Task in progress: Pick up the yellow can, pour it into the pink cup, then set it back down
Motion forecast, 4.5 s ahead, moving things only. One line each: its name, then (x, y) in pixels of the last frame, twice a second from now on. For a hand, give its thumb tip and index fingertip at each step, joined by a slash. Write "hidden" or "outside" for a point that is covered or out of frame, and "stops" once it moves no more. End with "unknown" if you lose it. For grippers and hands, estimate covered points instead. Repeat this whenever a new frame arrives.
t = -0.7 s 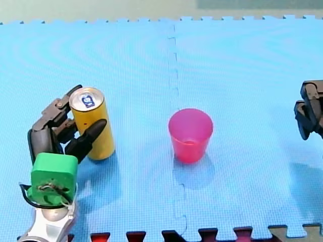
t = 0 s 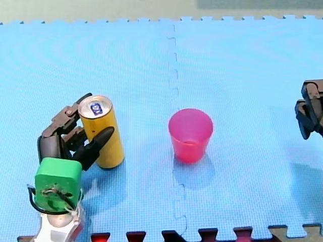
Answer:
left hand: (113, 129)/(90, 94) (113, 130)/(92, 96) (115, 130)/(90, 94) (122, 134)/(86, 90) (129, 140)/(85, 87) (127, 140)/(83, 85) (121, 137)/(76, 85) (99, 137)/(53, 84) (95, 143)/(53, 88) (97, 148)/(60, 90)

